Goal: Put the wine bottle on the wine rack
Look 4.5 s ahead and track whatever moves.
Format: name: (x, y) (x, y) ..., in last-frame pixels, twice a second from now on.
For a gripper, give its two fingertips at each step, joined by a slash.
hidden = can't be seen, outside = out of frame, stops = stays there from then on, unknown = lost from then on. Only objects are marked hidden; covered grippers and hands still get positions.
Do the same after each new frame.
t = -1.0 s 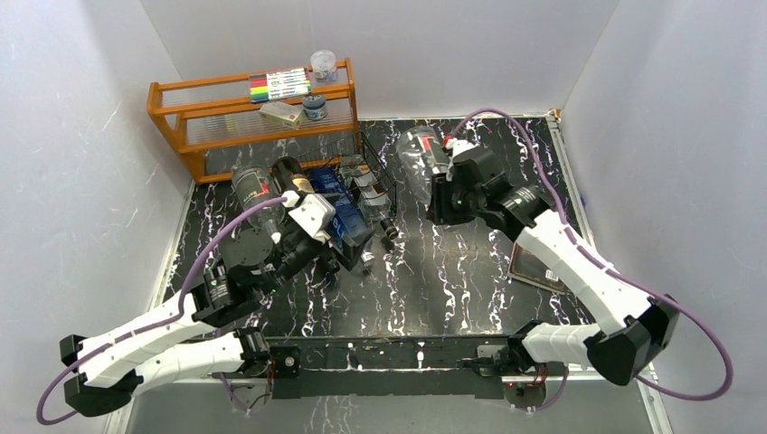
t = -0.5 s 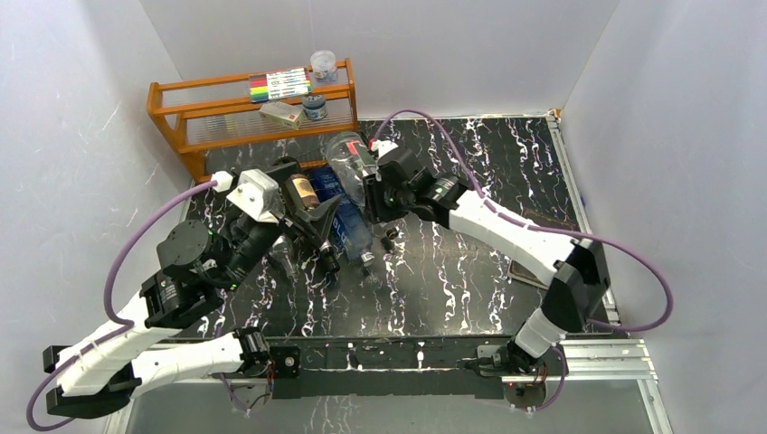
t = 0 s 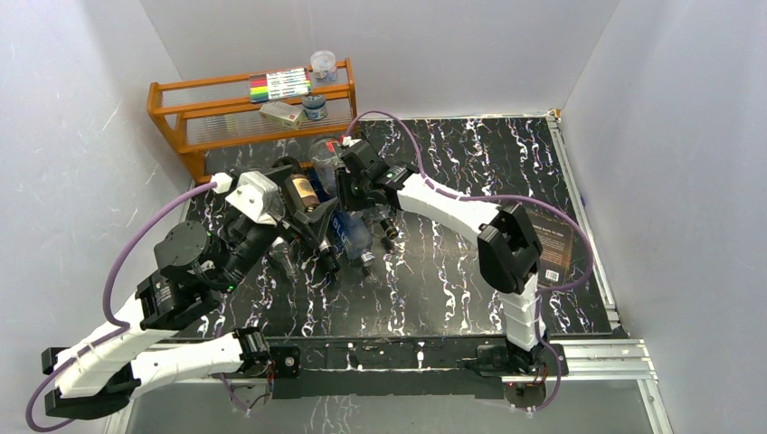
robot's left gripper: (296, 167)/(339, 196) (296, 168)/(339, 198) (295, 168)/(338, 197) (294, 167)/(337, 197) (242, 175)/(287, 192) (172, 178)/(215, 185) (179, 178)/(225, 186) (180, 178)/(226, 186) (187, 180)/(233, 189) (177, 173)/(221, 183)
robot's right gripper: (339, 207)/(351, 205) (322, 201)/(349, 198) (323, 195)/(352, 191) (326, 161)/(357, 158) (395, 187)/(429, 184) (465, 181)/(501, 178) (465, 181)/(502, 178) (463, 184)/(500, 181) (451, 195)/(486, 188) (448, 195)/(483, 187)

